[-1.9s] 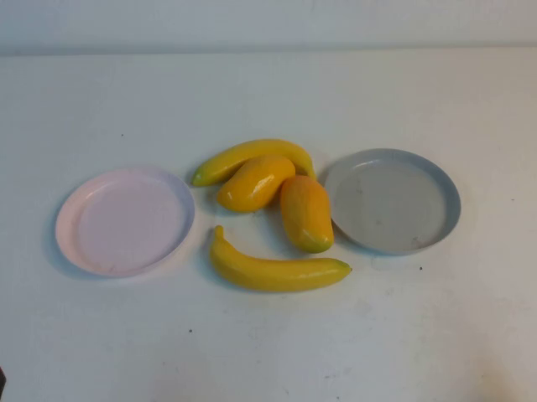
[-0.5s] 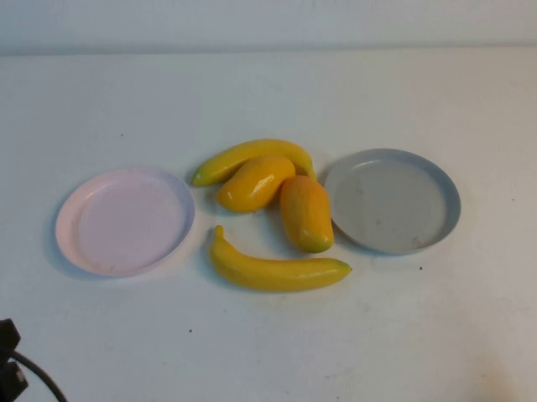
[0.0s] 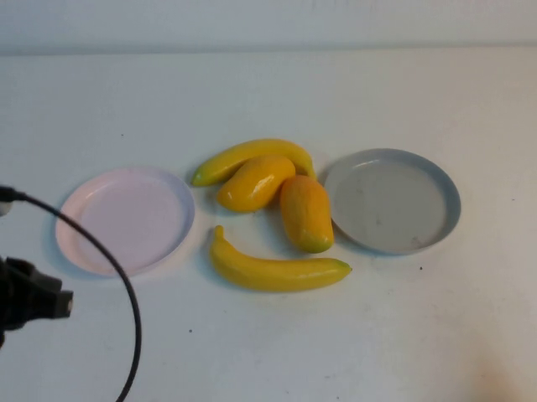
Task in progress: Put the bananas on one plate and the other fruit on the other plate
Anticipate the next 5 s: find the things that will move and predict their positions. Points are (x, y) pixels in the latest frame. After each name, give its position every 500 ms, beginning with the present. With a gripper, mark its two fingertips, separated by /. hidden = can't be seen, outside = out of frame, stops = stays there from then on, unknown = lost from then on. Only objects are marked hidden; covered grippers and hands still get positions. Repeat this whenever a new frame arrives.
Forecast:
orange mango with green tip: (306, 214) (306, 214) (306, 214) (306, 214) (306, 214) (299, 211) (297, 213) (271, 189) (245, 165) (178, 174) (93, 213)
robot's left gripper: (48, 293)/(48, 293) (190, 207)/(190, 207) (278, 180)/(278, 180) (285, 199)/(332, 216) (289, 198)/(339, 211) (278, 205)/(326, 220) (276, 207)/(323, 223) (280, 208)/(316, 222) (277, 179)/(314, 198) (126, 164)/(169, 178) (71, 210)/(113, 220)

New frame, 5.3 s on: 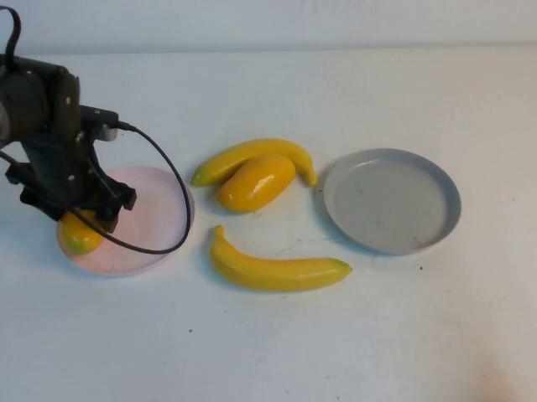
glossy yellow mango: (256, 183) (256, 183) (258, 183) (264, 184) (270, 186) (248, 192) (206, 202) (164, 211) (141, 220) (144, 226) (144, 226)
robot's left gripper: (64, 216)/(107, 225) (91, 172)/(142, 182) (241, 169)/(278, 200) (248, 174)/(282, 206) (252, 179)/(280, 207) (229, 165)/(260, 189) (186, 160)/(224, 179) (108, 204)/(150, 212) (113, 215)/(161, 224) (115, 139)/(120, 139) (51, 123)/(52, 123)

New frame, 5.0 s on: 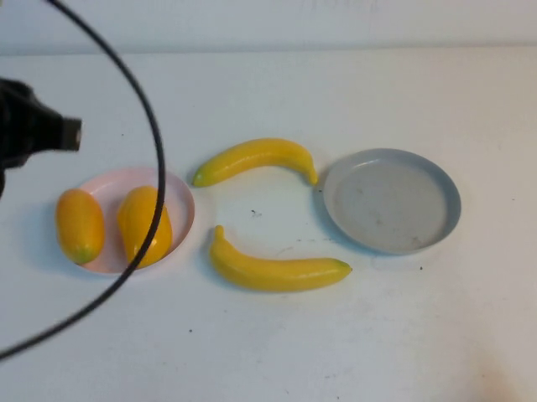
robot's left gripper: (51, 123)/(52, 123) outside outside outside outside stops
robot's right gripper: outside outside outside outside outside outside outside outside outside (421, 281)/(421, 281) (274, 292)/(281, 255)

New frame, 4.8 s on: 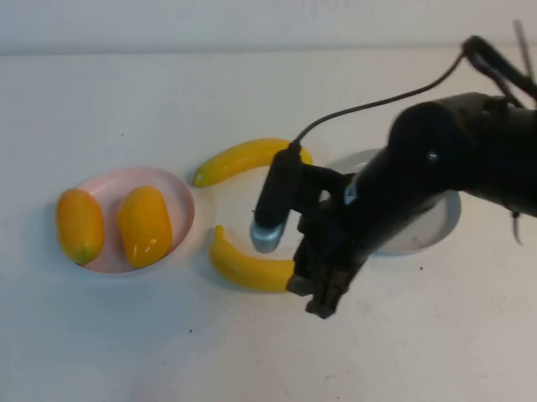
yellow banana: (273, 271) (273, 271) (274, 273) (321, 236) (411, 169) (404, 189) (399, 189) stops
robot's right gripper: (301, 289)/(307, 267) (275, 298)/(278, 262) (281, 297)/(282, 266) (290, 250)/(298, 227) (403, 179)/(427, 174) (386, 201)/(414, 196) (347, 149)/(375, 135) (284, 149)/(292, 119) (274, 162)/(282, 135) (278, 170)/(286, 144) (281, 175)/(290, 155)

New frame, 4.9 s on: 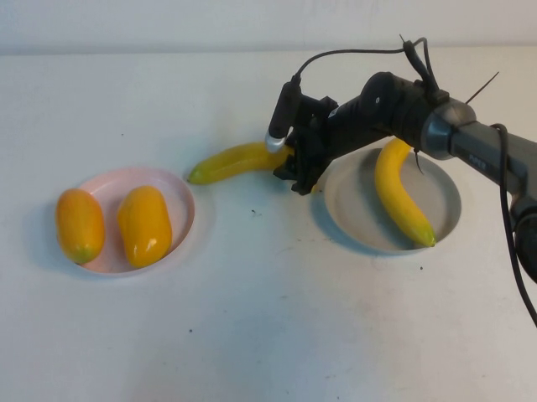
yellow banana: (254, 161) (261, 147) (309, 158) (354, 186) (369, 200) (370, 203) (371, 203) (369, 204) stops
robot's right gripper: (278, 175)/(287, 151) (288, 166)/(301, 152) (317, 163)/(341, 160) (367, 211)/(392, 214) (376, 225)/(415, 229) (410, 229)/(436, 230) (498, 335)/(498, 334) (484, 339)/(484, 338) outside outside outside

